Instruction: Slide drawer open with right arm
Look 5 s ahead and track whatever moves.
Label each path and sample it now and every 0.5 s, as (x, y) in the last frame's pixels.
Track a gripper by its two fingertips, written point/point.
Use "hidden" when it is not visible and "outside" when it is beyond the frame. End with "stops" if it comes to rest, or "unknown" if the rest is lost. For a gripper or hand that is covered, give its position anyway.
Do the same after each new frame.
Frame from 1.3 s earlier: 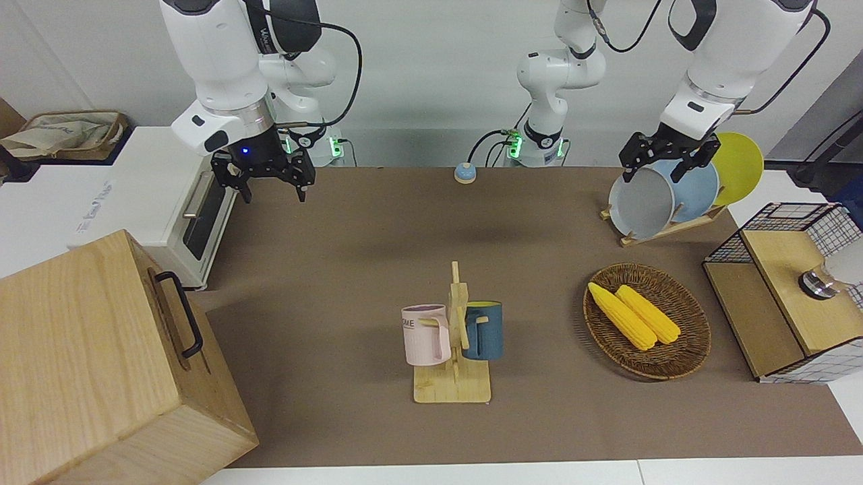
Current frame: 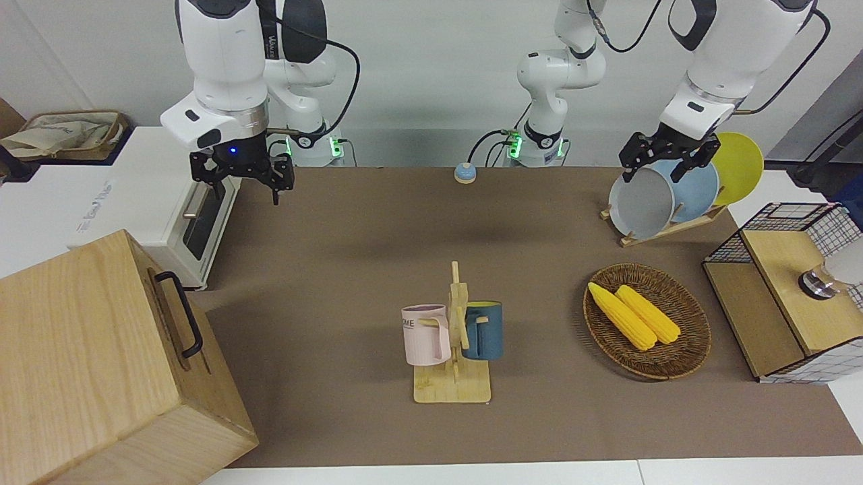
wooden drawer with black handle: (102, 361) (102, 361) (102, 361) (102, 361) (102, 361) (102, 361) (102, 361) (102, 361) (102, 361) (125, 351) (169, 331)
small green packet: hidden hidden hidden hidden hidden hidden hidden hidden hidden (159, 317) (206, 296)
robot's right gripper: (221, 196)/(273, 201) (205, 198)/(259, 210) (201, 215)/(252, 230) (211, 234)/(252, 253) (197, 264)/(232, 285) (173, 286)/(202, 307) (167, 296)/(194, 317) (169, 310)/(176, 316) (171, 311)/(176, 315) (197, 300)/(201, 304) (242, 280)/(245, 284)

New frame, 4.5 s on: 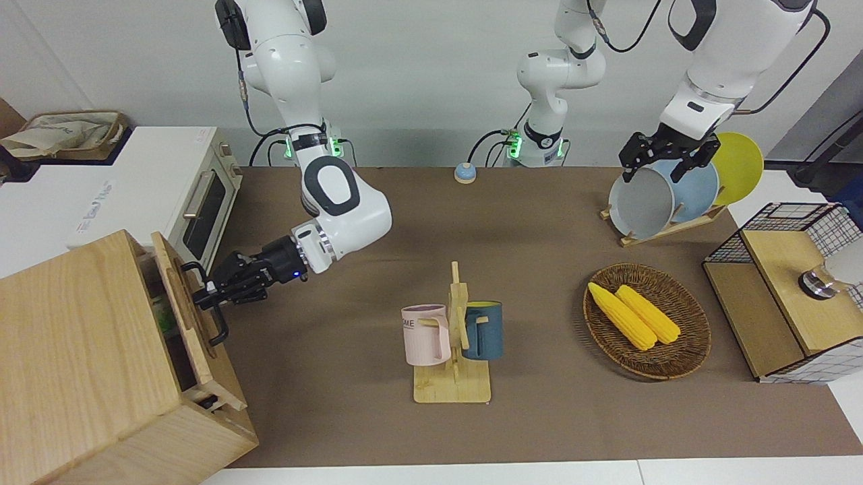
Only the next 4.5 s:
wooden drawer with black handle: (127, 350) (172, 330) (216, 311) (236, 302) (241, 300) stops
small green packet: (159, 317) (210, 295) (259, 276) (281, 268) (285, 266) stops
robot's right gripper: (200, 298)/(204, 303) (245, 279)/(249, 283) (292, 263)/(294, 267) (317, 253)/(319, 257) (323, 251)/(325, 255) (338, 250)/(342, 260) (344, 243)/(351, 263) (355, 234)/(369, 253) (343, 207)/(378, 221) (281, 181)/(331, 186)

